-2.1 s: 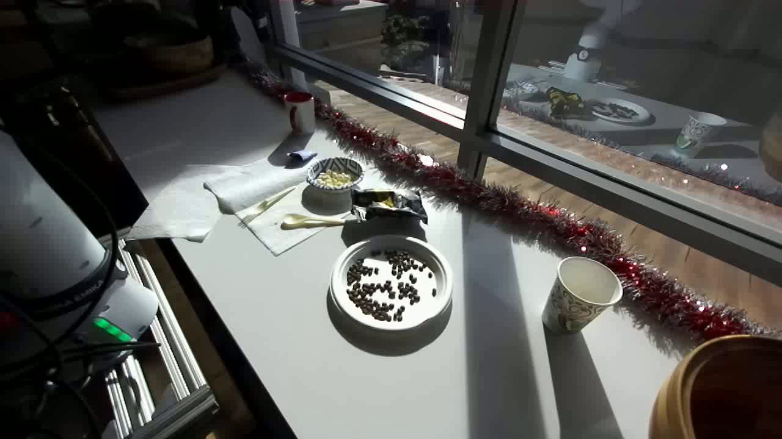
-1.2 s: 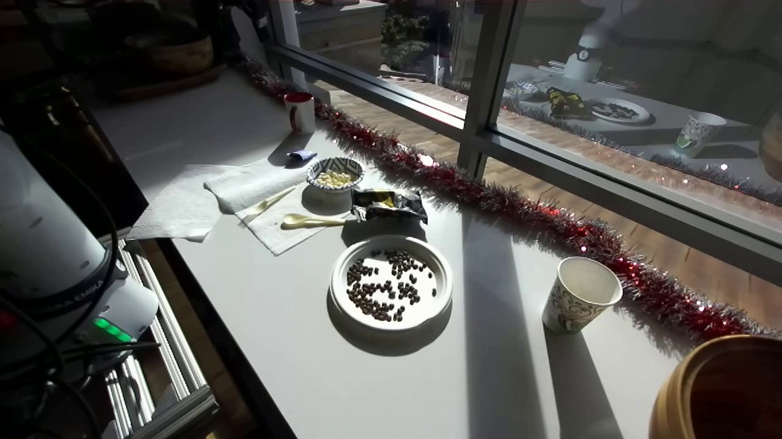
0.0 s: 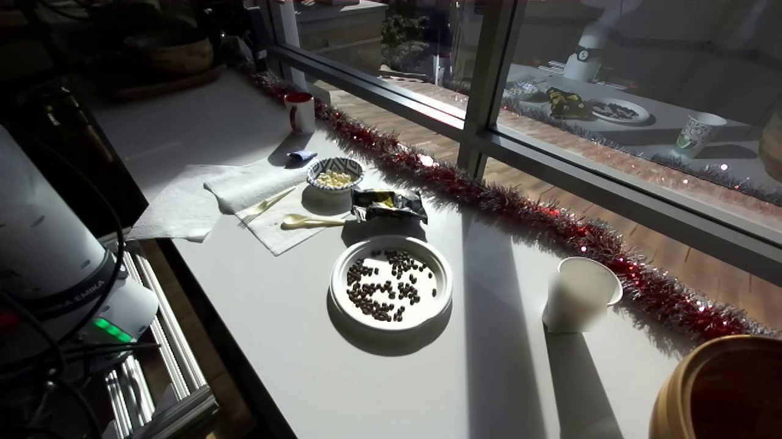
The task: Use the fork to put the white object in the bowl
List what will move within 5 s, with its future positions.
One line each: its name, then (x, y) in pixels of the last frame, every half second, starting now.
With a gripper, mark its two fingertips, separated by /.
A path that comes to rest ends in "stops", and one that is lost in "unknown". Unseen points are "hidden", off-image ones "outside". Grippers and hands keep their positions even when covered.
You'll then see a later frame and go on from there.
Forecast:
cream plastic fork: (266, 205) (266, 205) (266, 205) (266, 205) (266, 205) (266, 205) (265, 204) (263, 201) (254, 166) (254, 126) (284, 111)
gripper: (263, 72)/(236, 69) (255, 132)/(229, 120) (248, 175)/(223, 157) (262, 199)/(238, 181) (282, 200)/(260, 183) (275, 197)/(264, 190) (272, 197)/(266, 193) (271, 196)/(268, 194) (259, 164)/(256, 162) (262, 119)/(258, 118) (293, 101)/(289, 101)

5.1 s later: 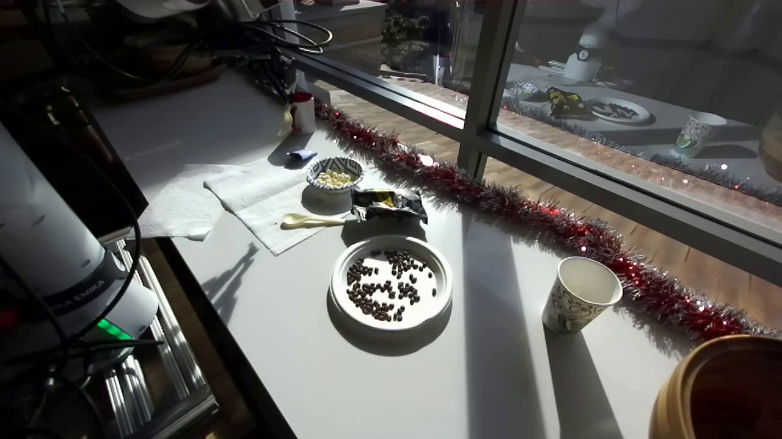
cream plastic fork: (288, 109) (293, 109) (297, 109) (298, 111) (296, 114) (295, 124) (297, 138) (301, 144) (307, 147) stops
gripper: (292, 102)/(289, 101) (291, 98)/(287, 98) (304, 102)/(302, 101) (304, 107)/(302, 107) (298, 109)/(297, 108) (297, 119)/(296, 118) (297, 140)/(297, 138) (300, 144)/(300, 142) stops

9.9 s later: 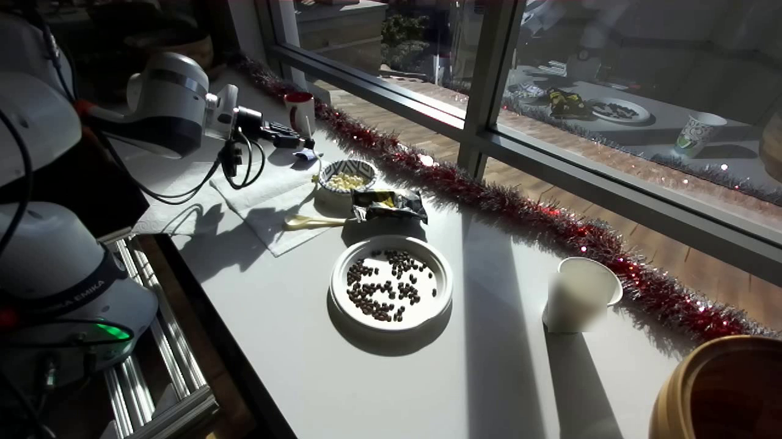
cream plastic fork: (315, 151) (315, 151) (318, 145) (319, 139) (322, 137) (326, 138) (330, 139) (332, 142) (333, 147) stops
gripper: (312, 144)/(311, 143) (312, 145)/(311, 144) (316, 138)/(315, 136) (317, 134)/(316, 132) (326, 126)/(326, 123) (333, 127)/(333, 125) (328, 134)/(328, 132) (331, 134)/(331, 133) (330, 142)/(330, 140) stops

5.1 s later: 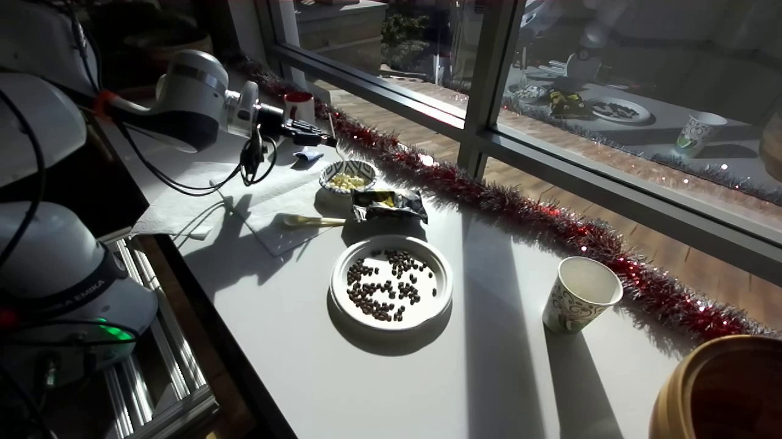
cream plastic fork: (337, 149) (341, 154) (342, 155) (339, 143) (331, 140) (323, 136) (306, 149) (287, 168) stops
blue and white patterned bowl: (348, 179) (347, 181) (346, 182) (346, 182) (346, 182) (346, 182) (342, 182) (336, 181) (335, 177) stops
cream plastic spoon: (312, 223) (310, 224) (309, 224) (309, 225) (308, 225) (308, 225) (306, 226) (303, 225) (300, 220) stops
folded white paper towel: (277, 206) (277, 207) (276, 207) (276, 207) (276, 207) (276, 207) (272, 208) (265, 208) (264, 201) stops
gripper: (335, 142)/(335, 141) (339, 149)/(338, 148) (341, 153)/(341, 151) (335, 131)/(335, 129) (326, 128)/(326, 126) (322, 130)/(321, 128) (309, 149)/(308, 146) (290, 168)/(288, 166) (289, 154)/(287, 151) (288, 131)/(280, 123) (290, 114)/(276, 108)

